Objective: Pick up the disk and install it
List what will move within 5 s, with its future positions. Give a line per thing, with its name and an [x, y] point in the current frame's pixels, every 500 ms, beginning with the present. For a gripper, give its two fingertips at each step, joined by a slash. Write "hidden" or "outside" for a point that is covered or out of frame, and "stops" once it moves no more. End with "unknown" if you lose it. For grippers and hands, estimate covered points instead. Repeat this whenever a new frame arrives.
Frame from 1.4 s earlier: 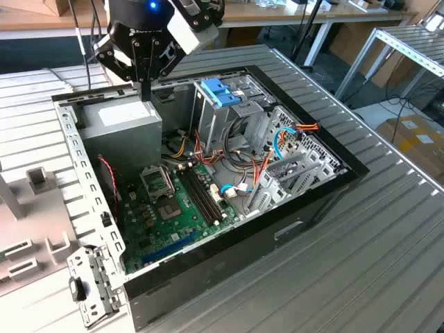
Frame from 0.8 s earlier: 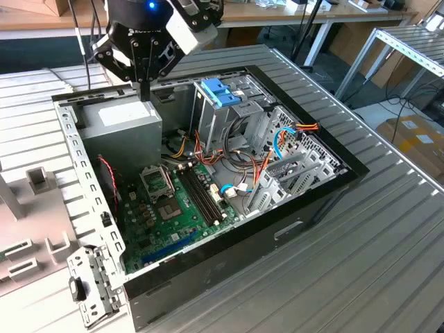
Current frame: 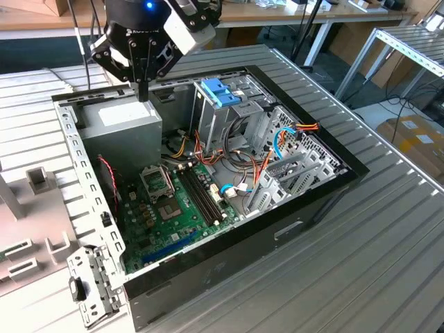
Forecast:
gripper: [146, 103]/[146, 103] [144, 103]/[144, 103] [142, 104]/[142, 104] [138, 105]/[138, 105] [136, 105]/[135, 105] [133, 106]/[133, 106] [131, 107]/[131, 107] [129, 107]/[129, 107] [127, 108]/[126, 108] [124, 108]/[124, 108] [121, 109]/[121, 109]

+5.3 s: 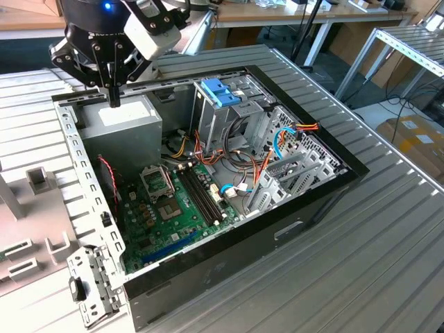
gripper: [120, 109]/[119, 109] [118, 110]/[117, 110] [115, 110]/[114, 111] [113, 111]/[112, 111] [111, 111]/[111, 111] [110, 112]/[110, 112] [108, 112]/[107, 112] [106, 113]/[106, 113] [104, 113]/[104, 113] stops

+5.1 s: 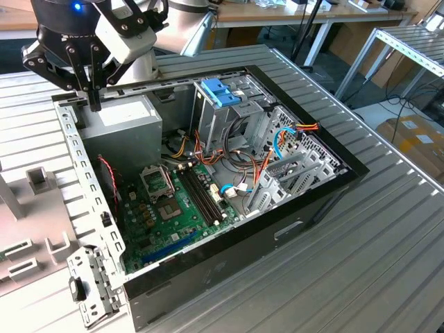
gripper: [101, 114]/[100, 114] [99, 114]/[99, 114] [97, 115]/[97, 115] [95, 115]/[95, 115] [93, 116]/[92, 116] [90, 116]/[90, 117] [88, 117]/[87, 117] [84, 118]/[84, 118] [81, 118]/[81, 119] [79, 119]/[78, 119] [75, 120]/[75, 120]

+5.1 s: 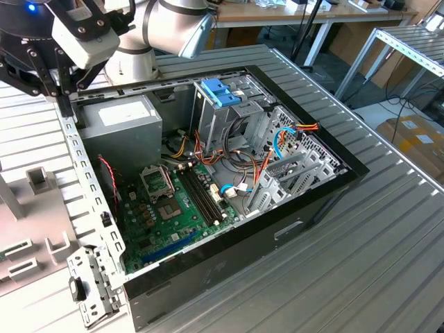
gripper: [74, 120]/[74, 120] [70, 121]/[70, 121] [66, 122]/[66, 122] [63, 123]/[62, 123] [59, 124]/[59, 124] [57, 125]/[56, 125] [55, 125]/[54, 125] [54, 125]/[53, 125] stops

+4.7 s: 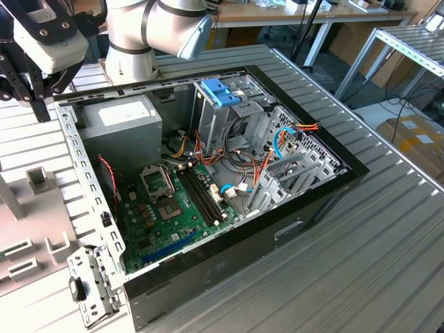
gripper: [52, 126]/[51, 126] [51, 126]/[50, 126] [50, 127]/[50, 127] [49, 127]/[48, 127] [48, 128]/[47, 128] [47, 128]/[47, 128] [46, 128]/[46, 128] [45, 129]/[45, 129] stops

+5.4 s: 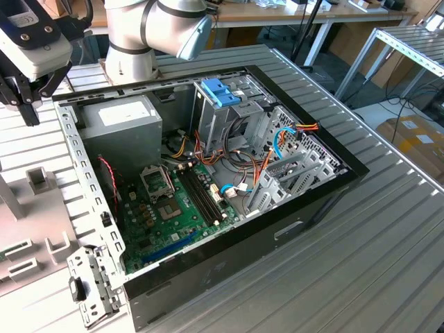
gripper: [41, 130]/[41, 130] [40, 130]/[40, 130] [39, 131]/[38, 131] [38, 131]/[37, 131] [36, 131]/[36, 132] [35, 132]/[35, 132] [33, 132]/[33, 132] [31, 133]/[30, 133] [28, 134]/[28, 134] stops

